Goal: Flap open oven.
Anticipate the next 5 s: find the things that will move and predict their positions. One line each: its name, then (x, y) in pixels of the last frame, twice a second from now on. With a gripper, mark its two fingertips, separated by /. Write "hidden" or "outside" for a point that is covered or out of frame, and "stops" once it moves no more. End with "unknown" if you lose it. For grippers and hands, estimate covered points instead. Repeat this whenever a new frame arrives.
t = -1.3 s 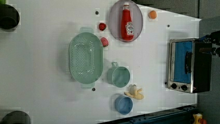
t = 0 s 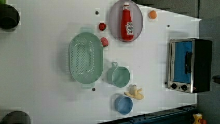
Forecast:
blue oven door with black handle: (183, 62) (183, 62) (183, 62) (183, 62) (183, 62) (183, 62) (182, 62) (179, 62) (176, 62) (172, 62) (165, 61)
black robot gripper: (213, 81)/(212, 78) (208, 73)/(208, 71) (204, 69)/(203, 67) (199, 68)/(199, 66) (195, 67)/(195, 65) (192, 66)/(192, 64) (186, 64)/(186, 62) (180, 63)/(180, 61) (174, 62)/(174, 60) (165, 63)/(165, 60) (153, 65)/(153, 62)

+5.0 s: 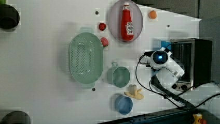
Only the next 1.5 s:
black robot gripper: (152, 65)/(152, 63) (153, 64)/(153, 61) (157, 55)/(157, 52) (174, 49)/(174, 46)

